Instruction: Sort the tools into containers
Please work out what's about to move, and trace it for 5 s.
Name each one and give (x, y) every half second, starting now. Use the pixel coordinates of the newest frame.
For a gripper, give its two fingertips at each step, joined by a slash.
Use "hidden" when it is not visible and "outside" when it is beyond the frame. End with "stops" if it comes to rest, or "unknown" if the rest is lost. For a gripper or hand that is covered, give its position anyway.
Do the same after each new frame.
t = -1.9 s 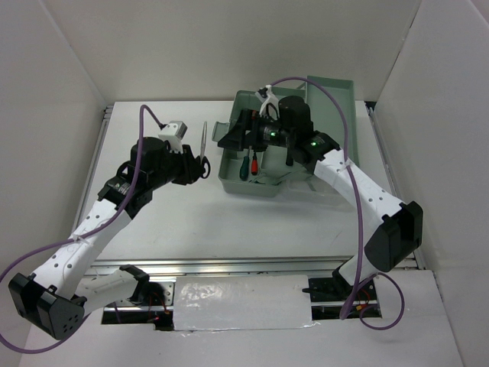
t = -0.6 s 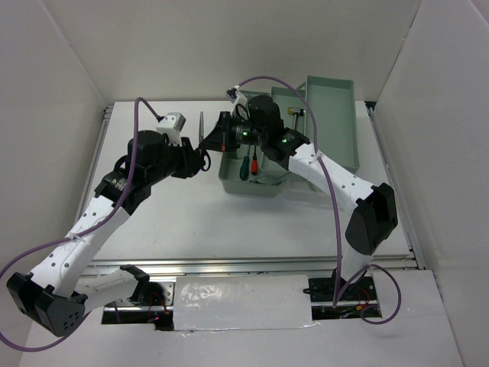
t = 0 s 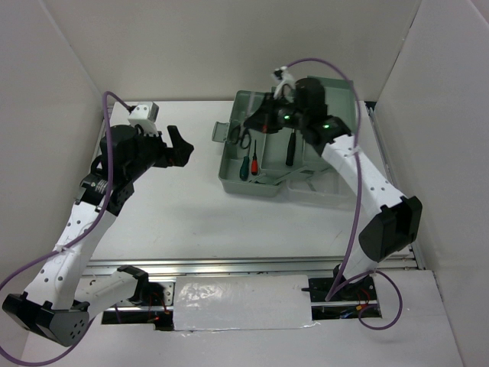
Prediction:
black-handled scissors: (244, 126) (345, 107) (331, 121) (327, 133) (327, 134) (327, 134) (327, 134) (327, 134) (325, 131) (313, 130) (293, 126)
green toolbox with clear lid: (288, 141) (288, 141) (288, 141) (288, 141) (288, 141) (288, 141) (288, 141) (288, 141) (287, 140) (281, 138) (273, 137)
black-handled mallet: (293, 136) (293, 136) (293, 136) (293, 136) (293, 136) (293, 136) (293, 136) (293, 136) (292, 135) (282, 134) (270, 132)
robot's left gripper: (167, 144)/(192, 145) (163, 149)/(187, 150) (160, 151)/(184, 151) (156, 156)/(180, 154) (153, 149)/(178, 147) (172, 156)/(195, 153) (211, 147)/(229, 146) (215, 154)/(224, 153) (220, 165)/(226, 165) (217, 167)/(223, 167) (216, 167)/(224, 167)
robot's right gripper: (244, 123)/(244, 123) (347, 105)/(347, 105) (329, 121)/(329, 121) (321, 122)/(334, 121) (344, 115)/(365, 118) (355, 126)/(374, 132) (349, 130)/(367, 135) (349, 129)/(364, 134) (353, 127)/(353, 127) (340, 124)/(340, 124) (320, 120)/(320, 120)

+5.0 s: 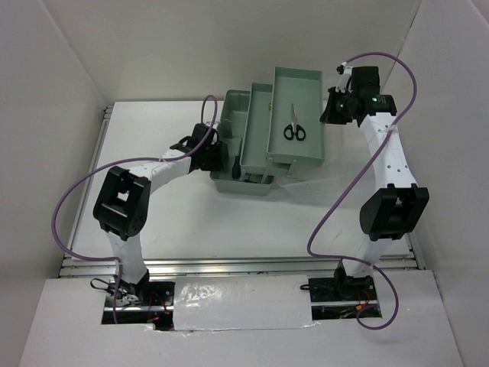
black-handled scissors: (294, 125) (277, 128) (279, 130) (275, 132) (275, 134) (274, 137) (275, 138) (277, 138) (265, 135) (252, 134) (248, 132)
green toolbox with clear lid: (274, 137) (260, 138) (257, 140) (253, 142) (251, 144) (247, 145) (247, 146) (248, 146) (247, 144) (251, 142) (250, 138)
black-handled mallet: (270, 132) hidden (254, 138) (249, 140) (248, 142) (245, 145) (245, 146) (245, 147) (242, 144) hidden hidden
green screwdriver: (238, 161) (221, 165) (218, 168) (214, 172) (211, 176) (206, 180) (205, 181) (205, 181) (208, 176) hidden hidden
robot's left gripper: (216, 167)/(223, 167) (201, 165)/(215, 163) (189, 152)/(203, 149) (183, 141)/(195, 137) (187, 140)/(196, 136) (180, 147)/(189, 142) (175, 151)/(187, 147) (177, 156)/(186, 153) (187, 149)/(193, 147) (196, 147)/(202, 145) (198, 146)/(205, 143)
robot's right gripper: (321, 120)/(321, 120) (302, 123)/(302, 123) (307, 123)/(307, 123) (303, 124)/(303, 124) (301, 126)/(301, 126) (301, 127)/(301, 127) (302, 128)/(302, 128) (303, 129)/(303, 129) (291, 128)/(291, 128) (276, 127)/(276, 127) (270, 126)/(270, 126)

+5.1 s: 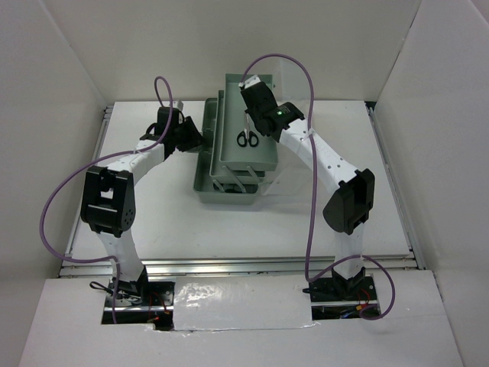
black-handled scissors: (248, 131) (260, 131) hidden hidden hidden hidden hidden hidden hidden hidden (266, 142)
green toolbox with clear lid: (249, 137) (270, 133) (283, 132) (283, 131) (280, 131) (280, 131) (278, 132) (276, 133) stops
robot's left gripper: (199, 145)/(207, 142) (232, 144)/(239, 140) (238, 150)/(252, 142) (216, 129)/(226, 120) (229, 92)/(233, 85) (251, 95)/(255, 88) (255, 93)/(256, 91) (254, 94)/(254, 92) (254, 95)/(254, 93) (253, 96)/(253, 94) (248, 97)/(248, 95)
robot's right gripper: (271, 124)/(271, 124) (294, 124)/(294, 124) (305, 124)/(305, 124) (299, 124)/(300, 122) (289, 126)/(291, 122) (284, 128)/(286, 123) (277, 132)/(280, 126) (265, 142)/(272, 129) (258, 151)/(264, 136) (252, 153)/(258, 137) (244, 159)/(248, 142)

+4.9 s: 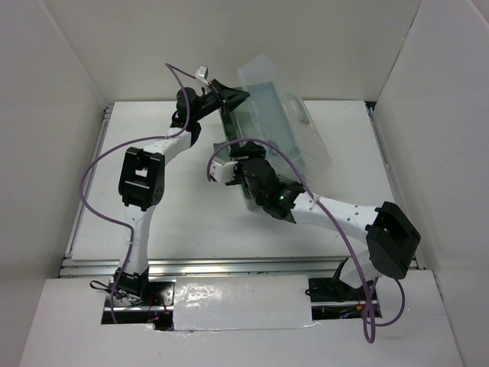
green toolbox with clear lid: (274, 135) (270, 137) (265, 141) (262, 146) (261, 146) (261, 146) (262, 146) (262, 147) (261, 147) (258, 148) (256, 148)
robot's left gripper: (248, 96)/(249, 94) (241, 101)/(241, 100) (229, 111)/(230, 107) (194, 110)/(204, 103) (185, 169)/(190, 165) (206, 180)/(210, 177) (216, 152)/(220, 149) (219, 151)/(224, 150) (220, 152)/(224, 151) (223, 147)/(226, 146) (218, 147)/(219, 147)
robot's right gripper: (245, 158)/(249, 141) (230, 138)/(247, 117) (244, 111)/(270, 93) (266, 104)/(293, 93) (285, 121)/(308, 116) (283, 138)/(304, 139) (280, 141)/(299, 143) (276, 143)/(295, 144) (275, 143)/(294, 143) (273, 144)/(291, 144) (270, 146)/(289, 145)

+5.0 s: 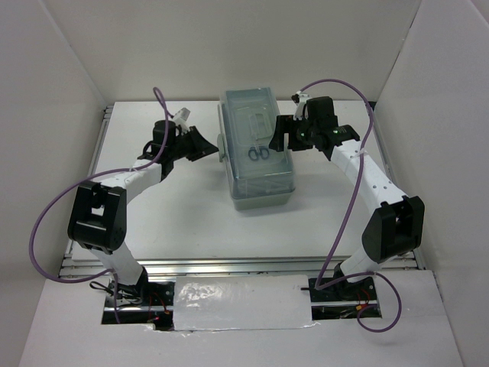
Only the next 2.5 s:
robot's left gripper: (216, 149)/(217, 148) (207, 149)/(212, 143) (214, 151)/(217, 143) (214, 149)/(215, 141) (215, 148)/(215, 140) (195, 136)/(199, 126)

